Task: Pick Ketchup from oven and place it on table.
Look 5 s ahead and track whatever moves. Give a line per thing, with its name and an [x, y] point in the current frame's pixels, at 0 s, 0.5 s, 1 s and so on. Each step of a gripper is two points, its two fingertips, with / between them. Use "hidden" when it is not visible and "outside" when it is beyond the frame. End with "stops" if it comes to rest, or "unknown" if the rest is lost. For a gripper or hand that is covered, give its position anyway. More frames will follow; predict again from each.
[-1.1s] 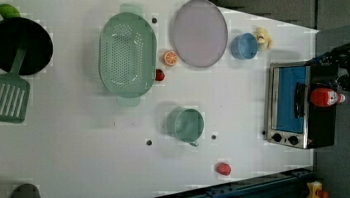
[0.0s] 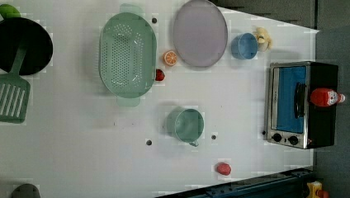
red ketchup bottle: [326, 97] [325, 97] [324, 96] [324, 95] [335, 90] [346, 85] [310, 82] [260, 95] [244, 101] [232, 103] [228, 104]
black robot gripper: outside outside outside [334, 84]/[335, 109] outside outside outside [252, 88]/[266, 102] [238, 93]/[250, 108] [242, 90]/[255, 108] [274, 78]/[288, 102]

